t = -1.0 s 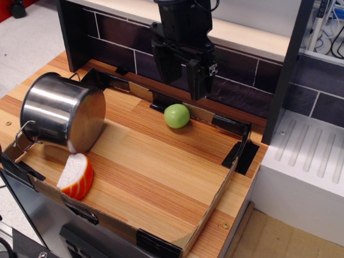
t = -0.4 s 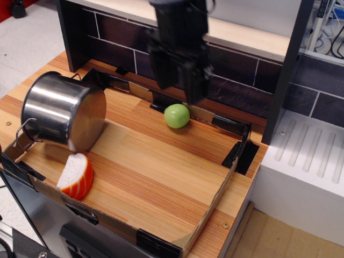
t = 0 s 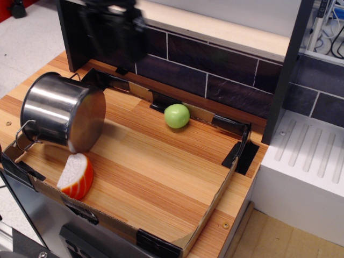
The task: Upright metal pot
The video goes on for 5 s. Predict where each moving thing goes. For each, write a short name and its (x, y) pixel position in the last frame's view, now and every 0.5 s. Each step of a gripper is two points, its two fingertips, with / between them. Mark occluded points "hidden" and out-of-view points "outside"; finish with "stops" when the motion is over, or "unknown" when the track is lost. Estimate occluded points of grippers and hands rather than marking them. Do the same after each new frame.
stainless steel pot: (63, 113) (63, 112) (63, 113) (63, 112) (63, 113) (62, 114) (59, 118) (63, 116) (75, 104) (87, 104) (109, 108)
orange and white toy sushi: (76, 176) (76, 176) (76, 176) (76, 176) (76, 176) (77, 177) (80, 180) (82, 181) stops
black robot gripper: (103, 52)/(135, 61) (46, 44)/(75, 53) (24, 45)/(55, 56) (35, 49)/(68, 58) (56, 62)/(88, 73) (69, 78)/(100, 90) (71, 89)/(98, 98) (84, 91)/(91, 93) (84, 71)/(90, 74) (103, 64)/(109, 68) (126, 71)/(131, 76)

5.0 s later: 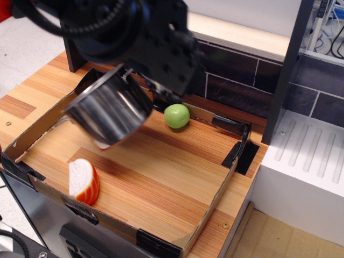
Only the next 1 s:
stainless steel pot: (109, 108) (119, 123) (128, 137)
black robot gripper: (126, 71)/(131, 76) (147, 88)/(152, 93) (169, 104)/(173, 110)

